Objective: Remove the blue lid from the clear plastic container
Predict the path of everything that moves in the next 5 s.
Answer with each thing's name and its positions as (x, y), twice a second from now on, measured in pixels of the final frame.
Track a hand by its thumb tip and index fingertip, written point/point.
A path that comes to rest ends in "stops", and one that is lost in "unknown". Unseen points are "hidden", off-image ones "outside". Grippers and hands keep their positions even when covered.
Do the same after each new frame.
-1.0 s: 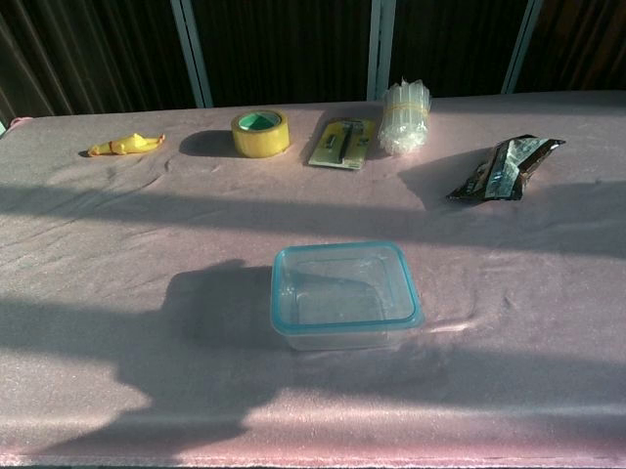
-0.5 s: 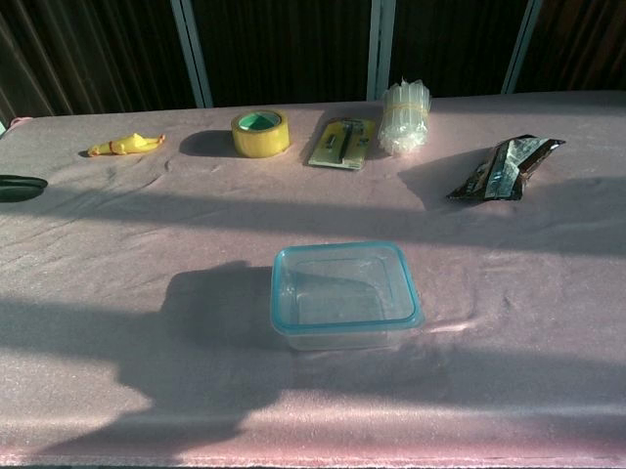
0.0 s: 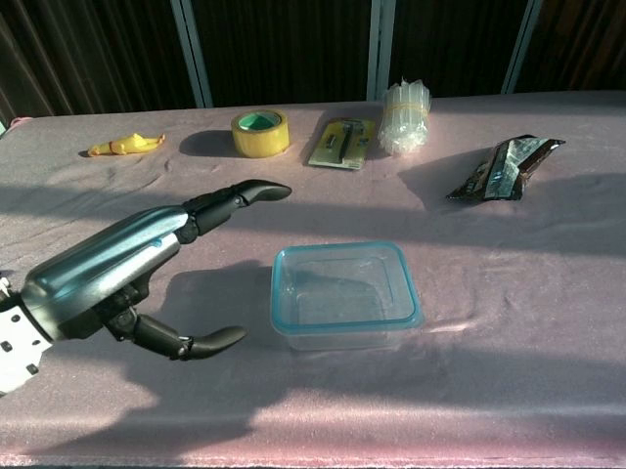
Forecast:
blue plastic lid: (344, 287) (344, 287) (349, 284) (368, 288) (381, 292) (380, 292) (377, 292) (371, 292) (367, 292) (365, 290) (361, 285)
clear plastic container: (344, 297) (344, 297) (349, 294) (366, 298) (380, 301) (378, 303) (375, 303) (370, 303) (366, 303) (364, 303) (359, 302)
left robot hand: (246, 332)/(291, 191) (315, 348)/(359, 231) (328, 345)/(370, 240) (349, 350)/(391, 251) (361, 353)/(403, 257) (358, 354)/(402, 260) (354, 355)/(399, 261) (349, 356)/(395, 262) (345, 357)/(392, 264) (345, 358)/(392, 266) (335, 362)/(385, 267)
right robot hand: outside outside outside outside (533, 323)/(496, 283) (488, 334)/(462, 301) (457, 339)/(444, 312) (441, 337)/(435, 312) (431, 336)/(428, 312) (431, 321)/(430, 294) (427, 296)/(418, 266)

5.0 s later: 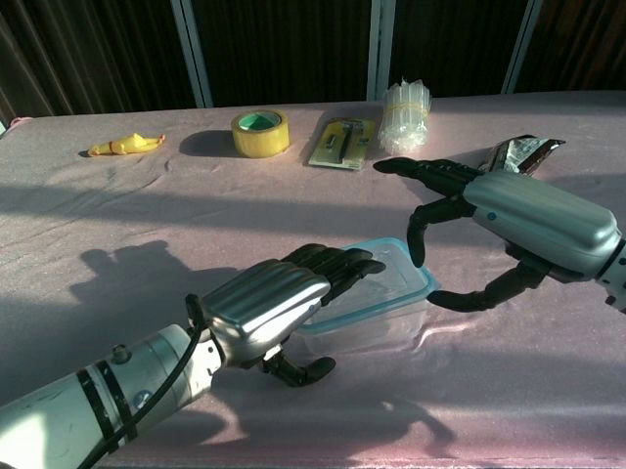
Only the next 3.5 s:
blue plastic lid: (361, 285) (368, 286) (372, 277) (379, 245) (412, 205) (488, 186) (521, 228) (514, 251)
clear plastic container: (359, 302) (363, 307) (362, 299) (370, 278) (345, 285) (344, 299) stops
left robot hand: (335, 362)/(385, 267) (336, 367)/(389, 267) (332, 359)/(385, 259) (324, 328)/(377, 223) (288, 274)/(334, 164) (228, 258)/(271, 144) (112, 263)/(147, 150) outside
right robot hand: (427, 296)/(418, 266) (408, 284)/(404, 262) (401, 285)/(418, 280) (415, 260)/(437, 257) (448, 227)/(473, 221) (517, 203)/(540, 197) (565, 268)/(507, 169) outside

